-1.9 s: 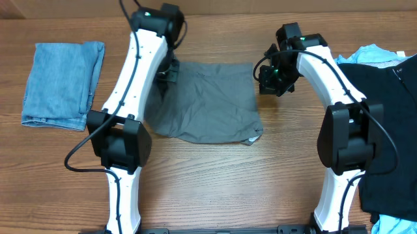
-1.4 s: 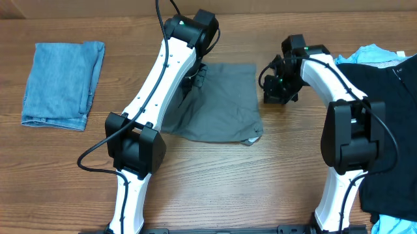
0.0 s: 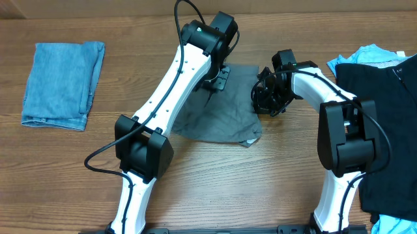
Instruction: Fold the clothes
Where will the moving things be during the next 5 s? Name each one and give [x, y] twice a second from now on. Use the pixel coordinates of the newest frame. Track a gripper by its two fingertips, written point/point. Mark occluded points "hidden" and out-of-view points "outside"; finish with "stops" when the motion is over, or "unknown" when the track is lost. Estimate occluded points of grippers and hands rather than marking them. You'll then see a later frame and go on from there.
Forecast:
robot's left gripper: [205, 86]/[212, 88] [219, 86]/[234, 90] [152, 73]/[179, 62] stops
robot's right gripper: [252, 112]/[252, 112] [253, 112]/[253, 112] [263, 85]/[273, 86] [227, 95]/[246, 90] [215, 100]/[225, 97] [233, 89]/[234, 89] [240, 91]/[248, 89] [258, 96]/[269, 96] [232, 91]/[238, 91] [242, 130]/[247, 130] [252, 123]/[254, 123]

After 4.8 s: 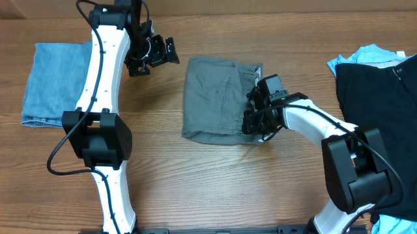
robot's right gripper: [246, 130]/[247, 130] [247, 70]/[247, 70] [246, 71]/[246, 71] [248, 67]/[248, 67] [231, 97]/[231, 97] [223, 123]/[223, 123] [231, 131]/[231, 131] [245, 115]/[253, 114] [249, 124]/[261, 122] [253, 122]/[256, 122] [256, 117]/[268, 115]

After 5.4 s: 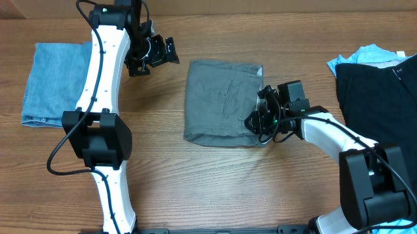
grey shorts: [225, 104] [229, 103] [232, 99] [235, 98] [240, 97] [240, 97] [240, 97] [241, 97] [242, 98] stops
robot's right gripper: [246, 124]/[256, 123] [254, 107]/[254, 107] [261, 113]/[261, 113] [270, 107]/[271, 107] [270, 110]/[279, 109] [255, 100]/[265, 99] [223, 130]/[226, 128] [229, 140]/[231, 139] [238, 121]/[240, 119] [242, 106]/[244, 105] [246, 94]/[248, 94]

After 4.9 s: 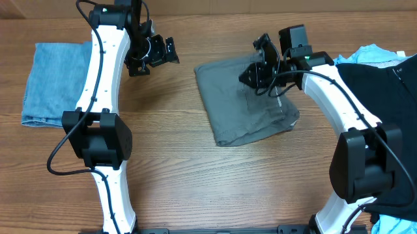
grey shorts: [244, 99] [246, 98] [248, 96] [250, 95] [250, 95] [252, 99] [259, 110] [259, 110] [255, 114] [239, 126] [241, 128]
robot's right gripper: [241, 82]/[245, 82] [264, 114]/[266, 115] [278, 118]/[280, 118] [263, 63]/[267, 63] [217, 86]/[219, 86] [228, 125]/[230, 124] [261, 132]/[262, 131] [237, 92]/[239, 92] [231, 98]/[232, 98] [215, 145]/[215, 145] [257, 113]/[258, 113]

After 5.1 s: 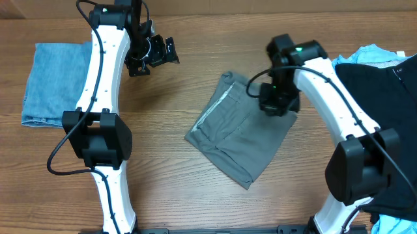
grey shorts: [241, 129] [240, 128] [235, 126] [231, 122] [231, 122] [231, 122] [230, 123] [230, 124] [220, 113] [204, 96] [167, 60]
robot's left gripper: [150, 73]/[178, 61] [150, 73]/[178, 61] [150, 73]/[178, 61] [150, 71]/[171, 68] [180, 105]/[201, 104] [195, 107]/[215, 109] [202, 111]/[221, 114] [206, 114]/[222, 117] [214, 120]/[216, 121] [196, 99]/[199, 99] [157, 54]/[160, 54]
robot's right gripper: [269, 116]/[270, 117] [287, 143]/[287, 143] [276, 121]/[277, 121] [283, 125]/[284, 126] [264, 127]/[264, 127] [254, 112]/[254, 112] [251, 116]/[251, 116] [251, 116]/[251, 116] [251, 117]/[251, 117] [292, 84]/[317, 96] [303, 85]/[328, 99]

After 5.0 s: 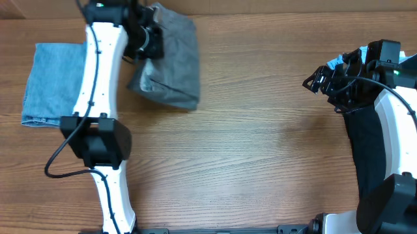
grey shorts: [167, 60] [101, 42] [49, 51] [61, 27] [64, 52] [64, 67] [64, 77] stops
robot's left gripper: [157, 54]/[160, 54] [75, 32]/[78, 30] [31, 46]/[32, 43] [33, 10]/[32, 7] [59, 59]/[59, 57] [44, 84]/[47, 78] [47, 116]/[62, 97] [8, 79]/[24, 63] [33, 88]/[33, 88] [47, 103]/[47, 103] [51, 71]/[51, 71]

